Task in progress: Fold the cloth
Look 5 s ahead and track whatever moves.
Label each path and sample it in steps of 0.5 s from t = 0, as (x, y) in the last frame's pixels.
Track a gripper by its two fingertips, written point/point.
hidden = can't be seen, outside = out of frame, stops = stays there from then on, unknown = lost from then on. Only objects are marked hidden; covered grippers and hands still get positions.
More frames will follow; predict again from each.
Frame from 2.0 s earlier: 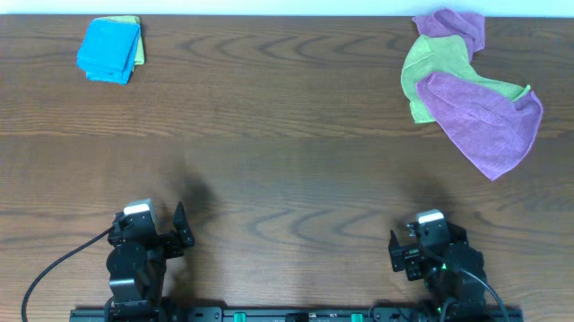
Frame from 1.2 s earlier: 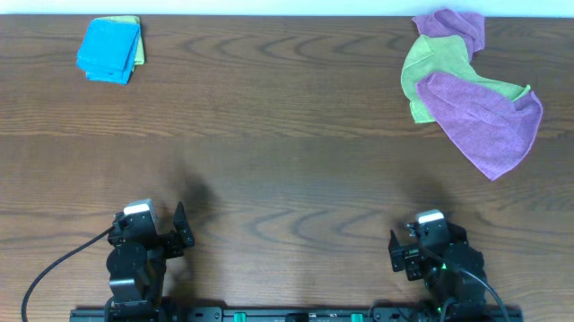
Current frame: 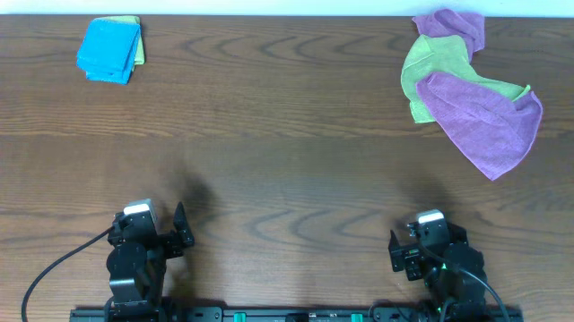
robot's right gripper: (393, 233)/(438, 221) (393, 233)/(438, 221) (402, 184)/(452, 180) (438, 167)/(473, 188) (466, 137)/(495, 169) (487, 131)/(514, 157) (478, 152)/(503, 174) (488, 164)/(488, 165) (481, 159)/(495, 170) (481, 158)/(496, 170) (486, 164)/(486, 164)

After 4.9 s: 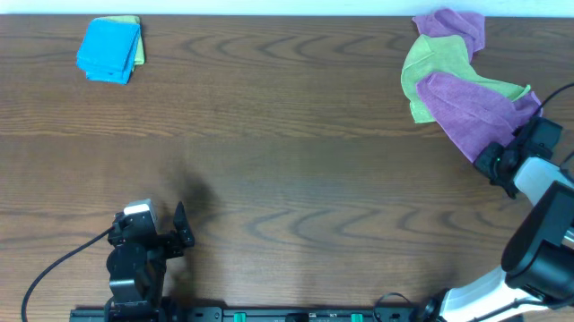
purple cloth: (484, 121) (469, 111) (420, 103) (378, 122) (337, 142) (331, 145) (333, 144) (333, 144) (333, 144) (325, 143) (334, 127)
robot's right gripper: (488, 164)/(489, 165) (487, 142)/(487, 142) (415, 60)/(415, 60) (389, 80)/(406, 81) (326, 125)/(363, 120) (311, 180)/(336, 165) (308, 192)/(327, 171) (315, 194)/(329, 177) (316, 171)/(320, 166) (293, 120)/(293, 120) (345, 54)/(345, 54)

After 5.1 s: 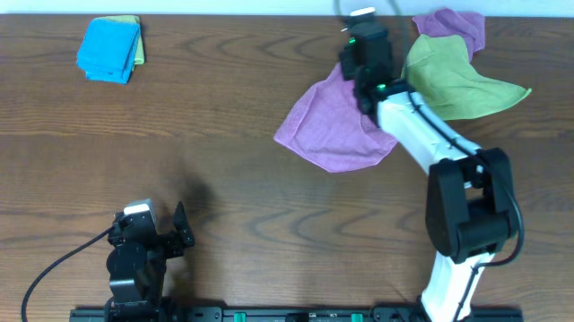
purple cloth: (337, 123) (336, 118) (335, 117) (335, 117) (339, 117) (353, 116) stops
robot's right gripper: (355, 45)/(370, 42) (329, 94)/(367, 82) (362, 110)/(388, 101) (368, 124)/(385, 116) (383, 123)/(383, 123) (415, 120)/(456, 118) (377, 128)/(377, 128) (375, 138)/(375, 138) (381, 172)/(381, 172) (354, 188)/(381, 190) (353, 172)/(384, 181)

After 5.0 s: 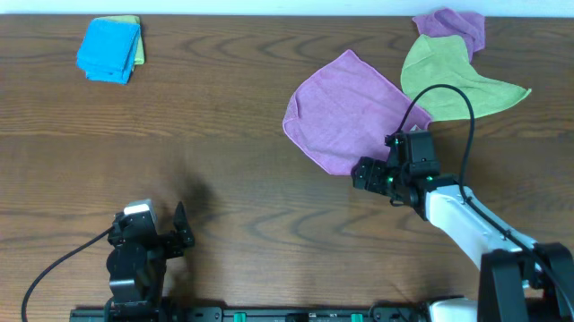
purple cloth: (353, 116) (347, 113) (340, 113) (337, 118) (335, 124) stops
robot's right gripper: (353, 172)/(384, 181) (338, 145)/(362, 156) (324, 158)/(341, 171) (315, 161)/(328, 175) (325, 184)/(347, 202) (339, 145)/(366, 153) (345, 135)/(374, 141) (356, 151)/(389, 156) (371, 139)/(407, 143) (384, 130)/(384, 130) (389, 156)/(389, 156)

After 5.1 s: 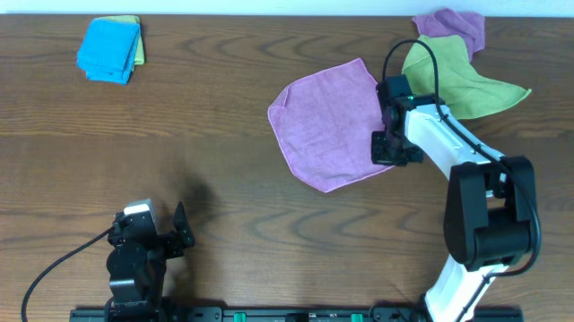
robot's left gripper: (136, 212)/(180, 205) (136, 212)/(180, 205) (136, 212)/(180, 205) (135, 212)/(179, 205) (140, 212)/(179, 200) (164, 189)/(195, 181) (206, 150)/(244, 146) (255, 99)/(296, 106) (247, 101)/(286, 114) (249, 94)/(284, 107) (251, 90)/(283, 102)
robot's right gripper: (392, 162)/(392, 162) (391, 159)/(391, 159) (368, 117)/(368, 117) (367, 112)/(367, 112) (366, 125)/(366, 125) (363, 144)/(363, 144) (380, 132)/(380, 132) (394, 124)/(394, 124) (399, 129)/(399, 129) (397, 127)/(397, 127) (393, 147)/(393, 147)

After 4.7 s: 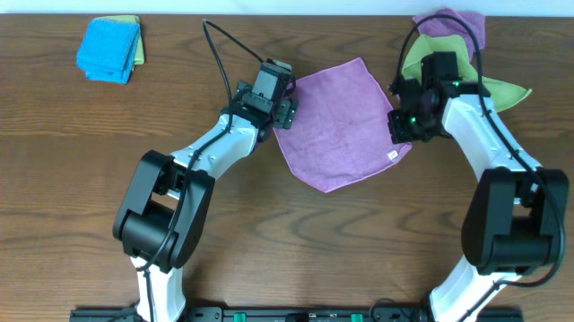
purple cloth: (337, 125) (337, 125) (338, 125) (339, 125) (340, 125) (341, 124) (340, 125) (326, 129) (312, 133) (311, 133) (316, 131)
robot's left gripper: (251, 91)/(286, 104) (257, 93)/(276, 100) (282, 107)/(283, 107) (296, 109)/(297, 109) (296, 101)/(296, 101) (291, 98)/(292, 98) (282, 94)/(282, 94) (269, 89)/(269, 89) (260, 84)/(261, 84) (272, 88)/(273, 88) (269, 86)/(270, 87)
robot's right gripper: (394, 133)/(394, 133) (393, 153)/(393, 153) (394, 158)/(394, 158) (396, 149)/(396, 149) (402, 150)/(402, 150) (405, 152)/(405, 152) (402, 162)/(402, 162) (377, 174)/(377, 174) (349, 186)/(349, 186) (374, 180)/(374, 180) (374, 180)/(374, 180)

